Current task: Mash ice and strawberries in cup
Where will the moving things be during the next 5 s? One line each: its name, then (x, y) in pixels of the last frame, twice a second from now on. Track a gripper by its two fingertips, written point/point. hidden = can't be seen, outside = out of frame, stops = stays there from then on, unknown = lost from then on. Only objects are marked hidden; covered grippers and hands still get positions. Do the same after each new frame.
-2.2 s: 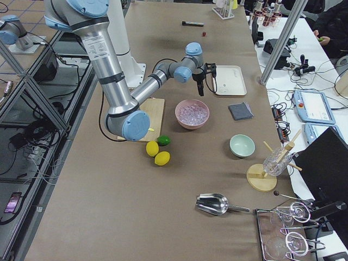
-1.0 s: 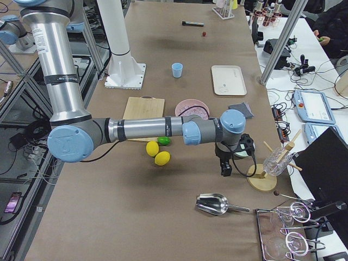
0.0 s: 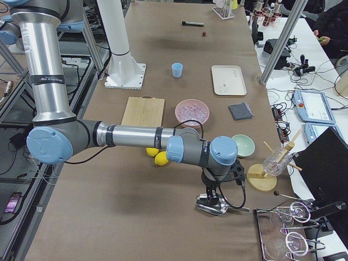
robot's left gripper: outside outside outside outside outside outside outside outside outside outside (197, 2)/(197, 6)
robot's right gripper: (204, 179)/(209, 200) (195, 187)/(199, 209) (191, 189)/(195, 211) (199, 182)/(202, 204) (196, 183)/(195, 205) (201, 187)/(201, 209) (205, 189)/(205, 211) (201, 185)/(201, 206) (200, 182)/(199, 203) stops

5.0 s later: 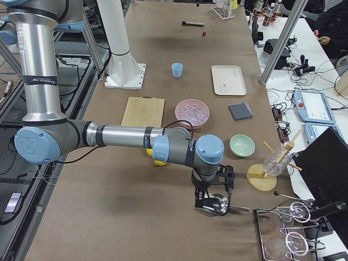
red strawberry: (204, 34) (204, 34) (204, 34) (204, 34) (204, 34) (204, 34) (204, 34) (205, 32) (206, 28) (206, 28) (196, 44)
robot's left gripper: (197, 2)/(198, 5) (193, 8)/(193, 12) (198, 15)/(198, 19) (201, 27)/(201, 31) (205, 31)/(205, 35) (206, 31)/(205, 36) (206, 30)/(204, 35) (205, 32)/(204, 34) (206, 30)/(205, 32) (209, 25)/(209, 27) (201, 41)/(201, 43)

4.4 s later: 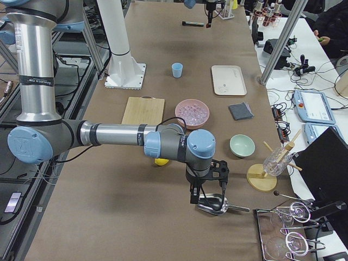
red strawberry: (208, 26) (197, 41) (187, 57) (176, 65) hidden hidden hidden hidden hidden hidden hidden
robot's left gripper: (209, 25)/(209, 27) (203, 37)/(204, 39) (188, 56)/(188, 58) (177, 64)/(178, 66) (176, 62)/(176, 67) (182, 54)/(182, 60) (193, 42)/(193, 49) (201, 30)/(200, 36) (208, 19)/(207, 25) (212, 13)/(211, 18) (208, 13)/(207, 18)

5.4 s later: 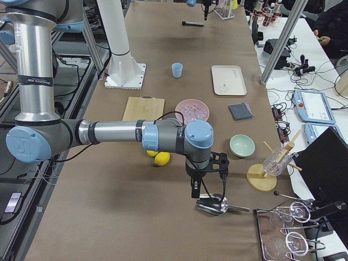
steel muddler with black tip: (192, 23) (192, 23) (192, 23) (192, 23) (192, 23) (196, 22) (200, 22) (200, 26) (200, 31) (200, 36) (198, 44)
robot's left gripper: (206, 14)/(205, 19) (205, 19)/(204, 24) (203, 21)/(202, 25) (202, 23)/(202, 25) (202, 23)/(202, 25) (204, 23)/(204, 24) (212, 18)/(212, 20) (217, 12)/(218, 14) (214, 21)/(216, 23) (211, 27)/(213, 29) (212, 33)/(213, 34)

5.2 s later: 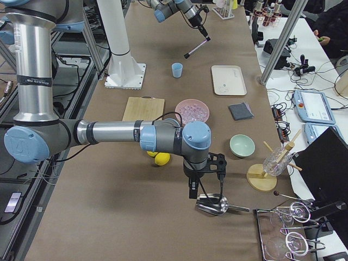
steel muddler with black tip: (197, 48) (196, 47) (194, 45) (193, 43) (188, 48) (183, 53) (182, 55) (182, 57) (182, 57) (183, 57) (185, 56)
robot's left gripper: (209, 39)/(210, 40) (209, 37)/(210, 37) (203, 35)/(204, 36) (202, 29)/(202, 30) (196, 33)/(196, 34) (190, 39)/(190, 40) (189, 43)/(189, 45) (189, 44)/(189, 45) (191, 38)/(191, 39) (191, 41)/(191, 43) (191, 43)/(191, 45)
robot's right gripper: (194, 175)/(193, 195) (194, 175)/(193, 196) (193, 176)/(193, 197) (193, 177)/(192, 198) (192, 178)/(191, 198) (191, 179)/(190, 199) stops

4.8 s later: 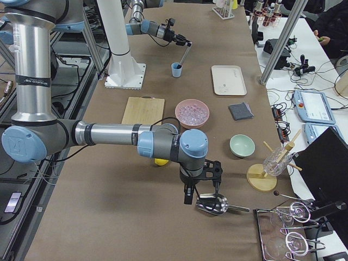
steel muddler with black tip: (184, 58) (188, 53) (192, 48) (195, 43) (197, 36) (200, 29) (199, 25) (194, 22) (190, 20) (191, 22) (191, 23)
robot's left gripper: (191, 43)/(191, 45) (191, 41)/(191, 42) (198, 36)/(198, 37) (207, 34)/(208, 35) (213, 27)/(214, 29) (213, 25)/(213, 26) (209, 22)/(209, 24) (203, 21)/(203, 22) stops

